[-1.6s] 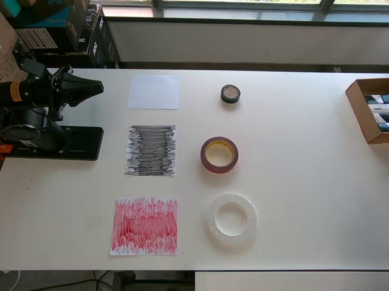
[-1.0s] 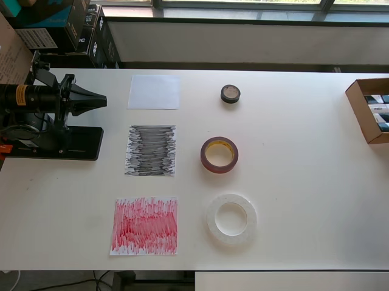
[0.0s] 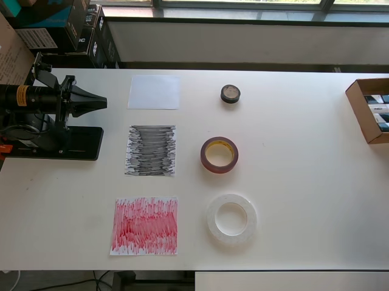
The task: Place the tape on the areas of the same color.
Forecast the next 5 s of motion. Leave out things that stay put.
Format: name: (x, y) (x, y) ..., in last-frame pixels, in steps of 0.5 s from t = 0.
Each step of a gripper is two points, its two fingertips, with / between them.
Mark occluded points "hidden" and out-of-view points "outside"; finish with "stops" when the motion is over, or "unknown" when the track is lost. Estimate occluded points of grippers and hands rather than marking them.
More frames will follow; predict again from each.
robot's right gripper: (106, 102)/(106, 102) (106, 102)/(106, 102) (106, 102)/(106, 102) (104, 98)/(104, 98) (103, 56)/(103, 56) outside (225, 7)/(225, 7) (229, 47)/(229, 47) (223, 73)/(223, 73) (225, 85)/(225, 87) (231, 88)/(230, 94)

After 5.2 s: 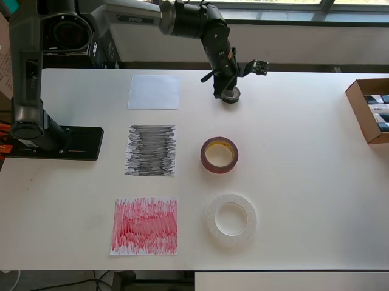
small black tape roll: (230, 94) (230, 94) (230, 94) (230, 94) (231, 95) (230, 92) (216, 82) (194, 90) (168, 125) (141, 159) (147, 155)
robot's right gripper: (232, 85)/(230, 92) (231, 93)/(230, 100) (232, 94)/(231, 100) (230, 95)/(229, 101) (229, 98)/(229, 101) (231, 98)/(231, 100) (222, 79)/(222, 81) (192, 92)/(192, 95) (164, 134)/(163, 136) (140, 163)/(138, 165) (150, 156)/(149, 158)

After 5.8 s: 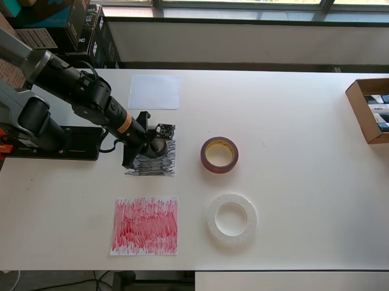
robot's right gripper: (155, 151)/(154, 154) (155, 151)/(154, 154) (153, 149)/(152, 154) (154, 147)/(153, 153) (163, 141)/(162, 148) (177, 151)/(173, 159) (219, 203)/(215, 212) (246, 225)/(242, 233) (235, 225)/(231, 233) (229, 229)/(225, 236) (226, 231)/(220, 242)

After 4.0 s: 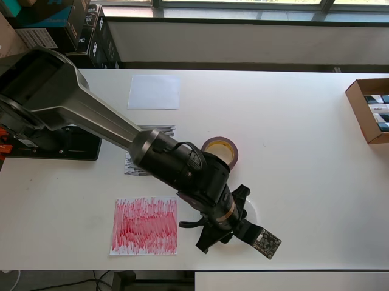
white tape roll: (232, 219) (232, 219) (232, 219) (231, 220) (230, 220) (229, 222) (235, 222) (237, 195) (218, 130) (199, 65) (184, 48)
robot's right gripper: (235, 225)/(231, 233) (229, 229)/(225, 236) (226, 231)/(220, 242) (225, 227)/(219, 238) (223, 228)/(217, 238) (219, 234)/(213, 244) (220, 235)/(217, 241) (247, 210)/(245, 216) (260, 96)/(260, 102) (210, 46)/(211, 50) (181, 68)/(183, 72)

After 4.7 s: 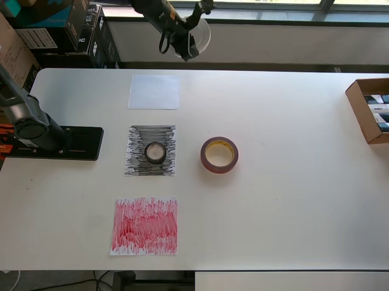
white tape roll: (191, 39) (179, 55) (167, 71) (157, 84) (156, 83) (154, 89) (154, 92) (154, 92) (154, 92) (154, 92) hidden
robot's right gripper: (194, 48)/(196, 52) (176, 88)/(178, 92) (165, 94)/(166, 97) (161, 95)/(163, 99) (160, 94)/(162, 97) (157, 96)/(159, 100) (160, 92)/(163, 98) (195, 90)/(196, 97) (212, 133)/(211, 141) (204, 144)/(202, 152) (213, 162)/(210, 170)

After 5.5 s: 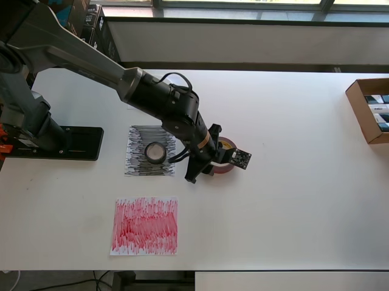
dark red tape roll: (219, 155) (219, 155) (219, 155) (219, 158) (229, 153) (239, 149) (192, 192) (144, 226) (139, 235) (144, 229) (145, 228)
robot's right gripper: (215, 162)/(212, 170) (217, 165)/(214, 172) (216, 163)/(213, 170) (214, 166)/(211, 174) (213, 166)/(212, 170) (232, 161)/(231, 164) (193, 204)/(191, 208) (129, 238)/(125, 241) (129, 246)/(125, 250) (134, 238)/(131, 242) (135, 238)/(131, 242)

